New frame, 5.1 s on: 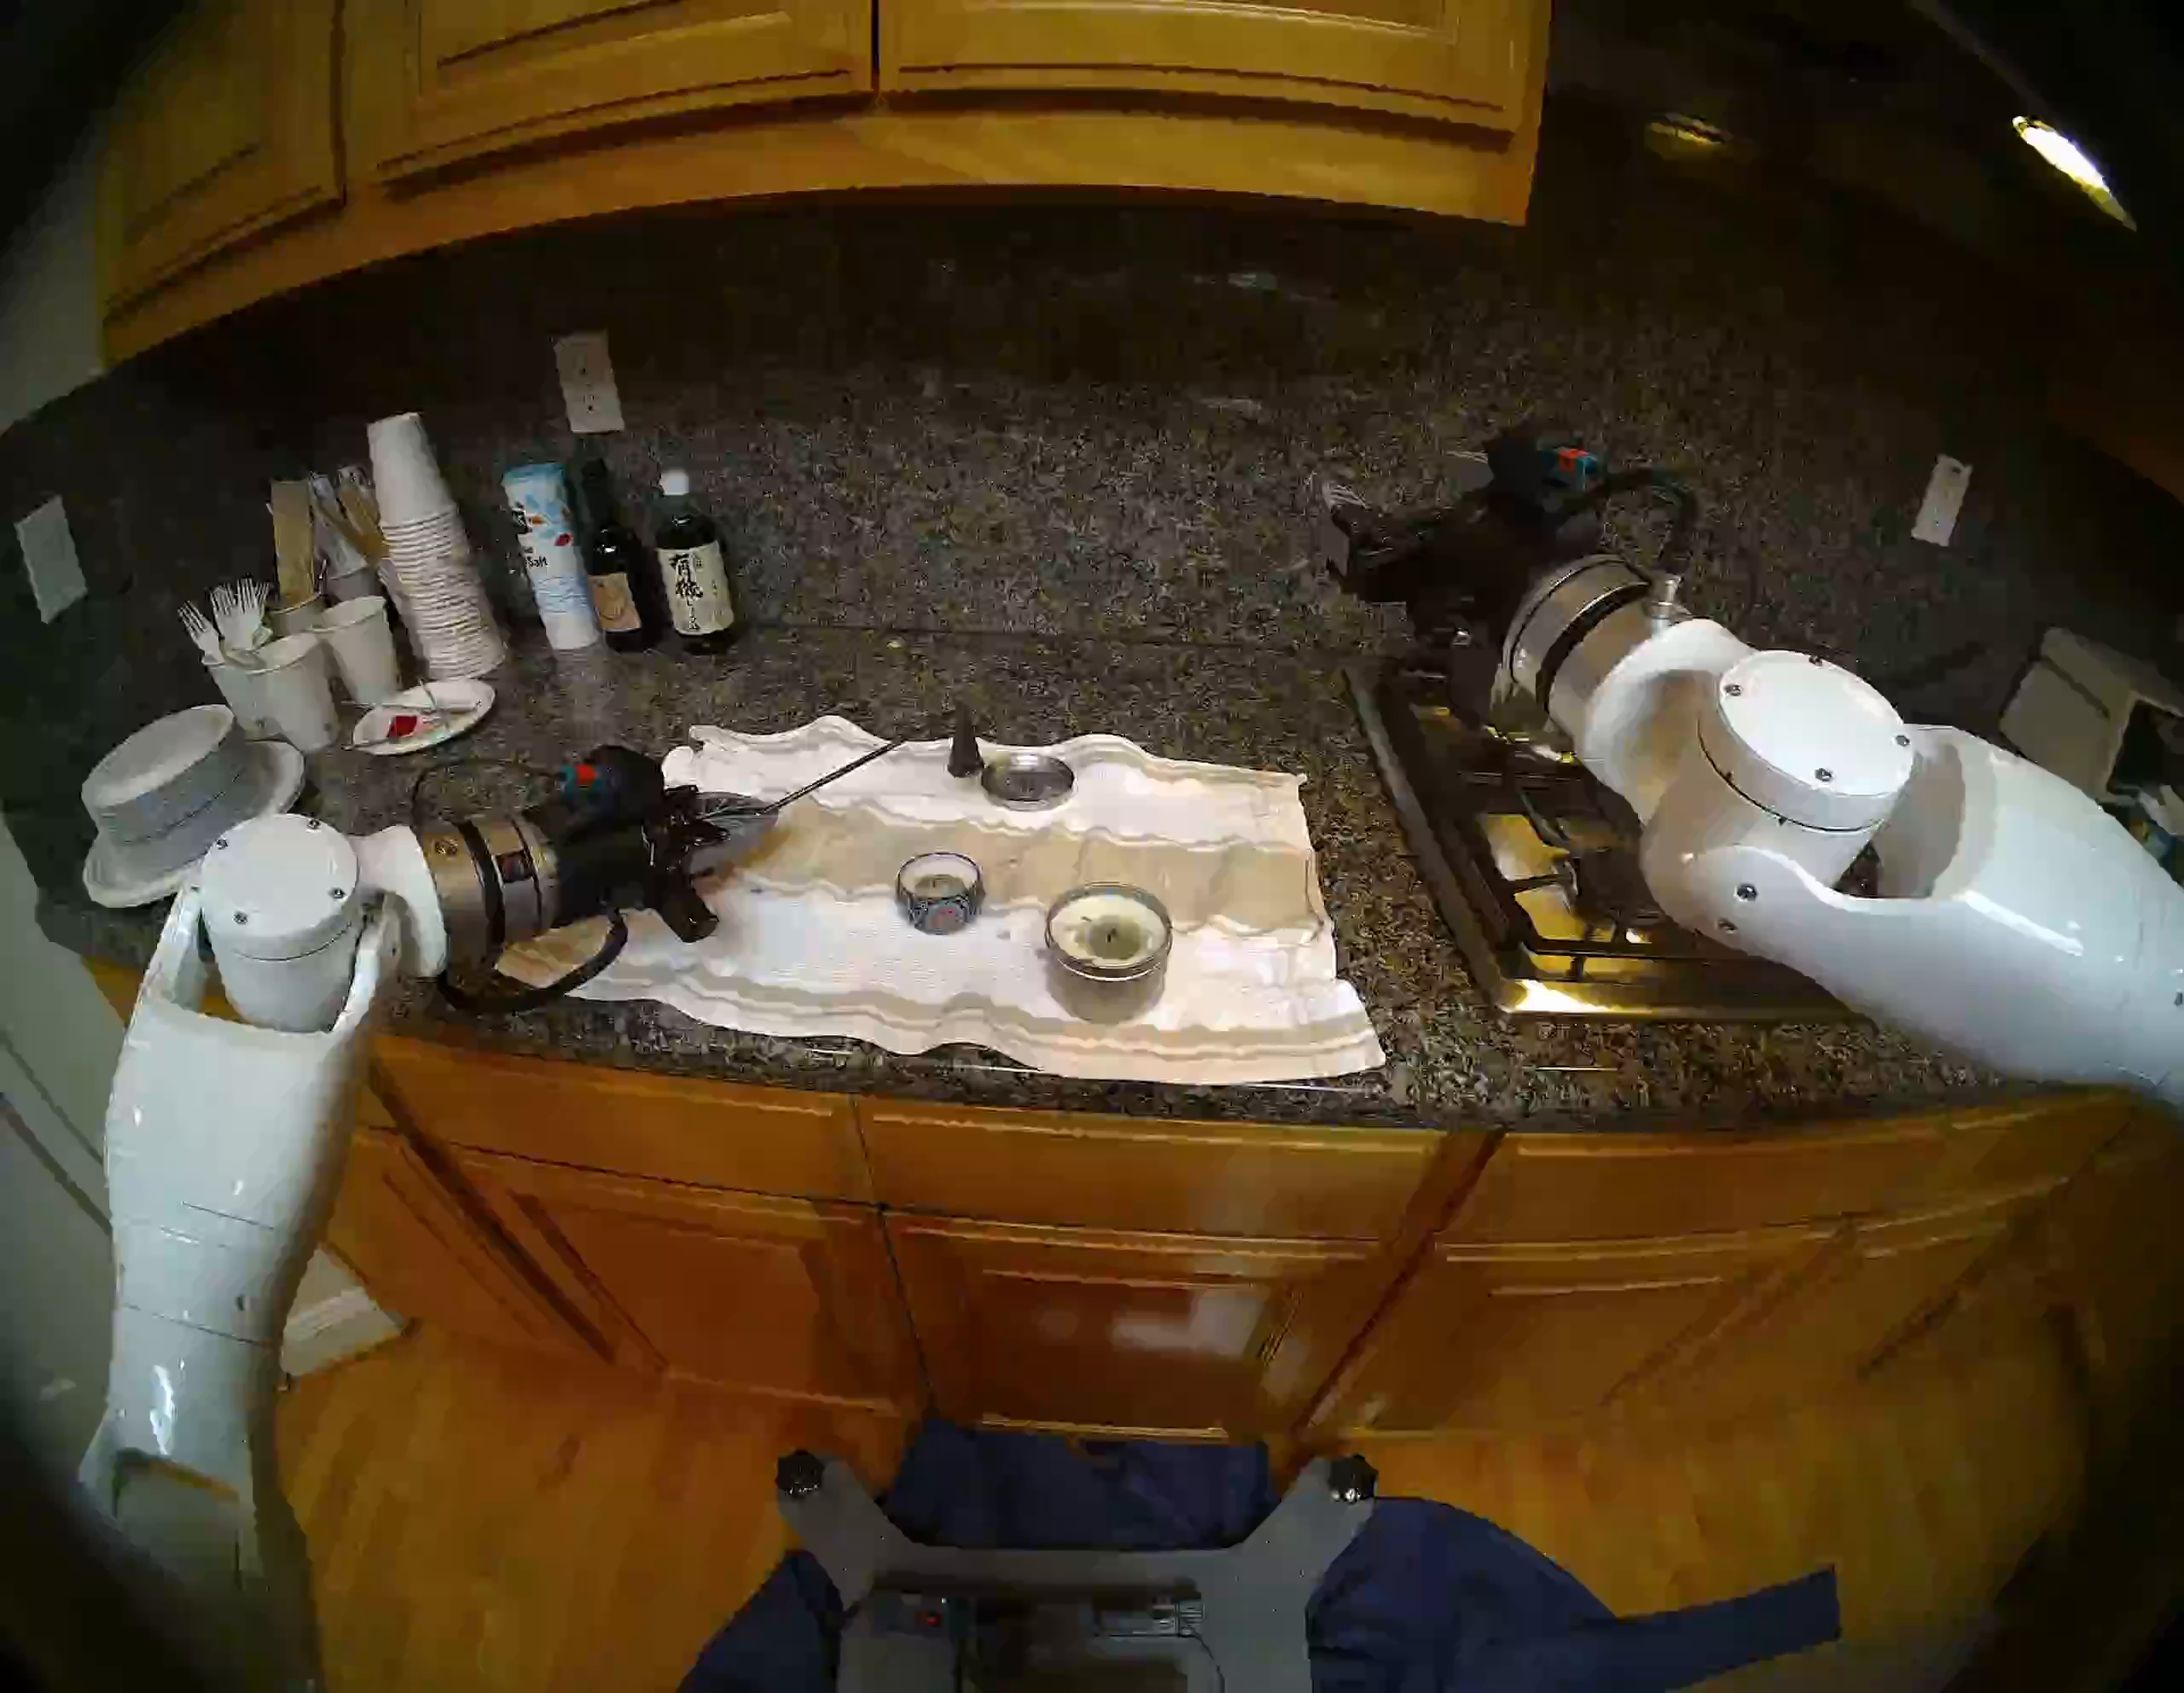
black long-handled candle snuffer: [829, 775] [857, 775] [871, 779] [885, 783] [884, 797] stops
robot's left gripper: [727, 817]/[728, 820] [759, 809]/[761, 812] [786, 805]/[788, 808] [797, 815]/[799, 818] [788, 807]/[793, 818] [780, 793]/[792, 819] [717, 653]/[747, 699] [645, 576]/[725, 645] [608, 569]/[706, 625] stops

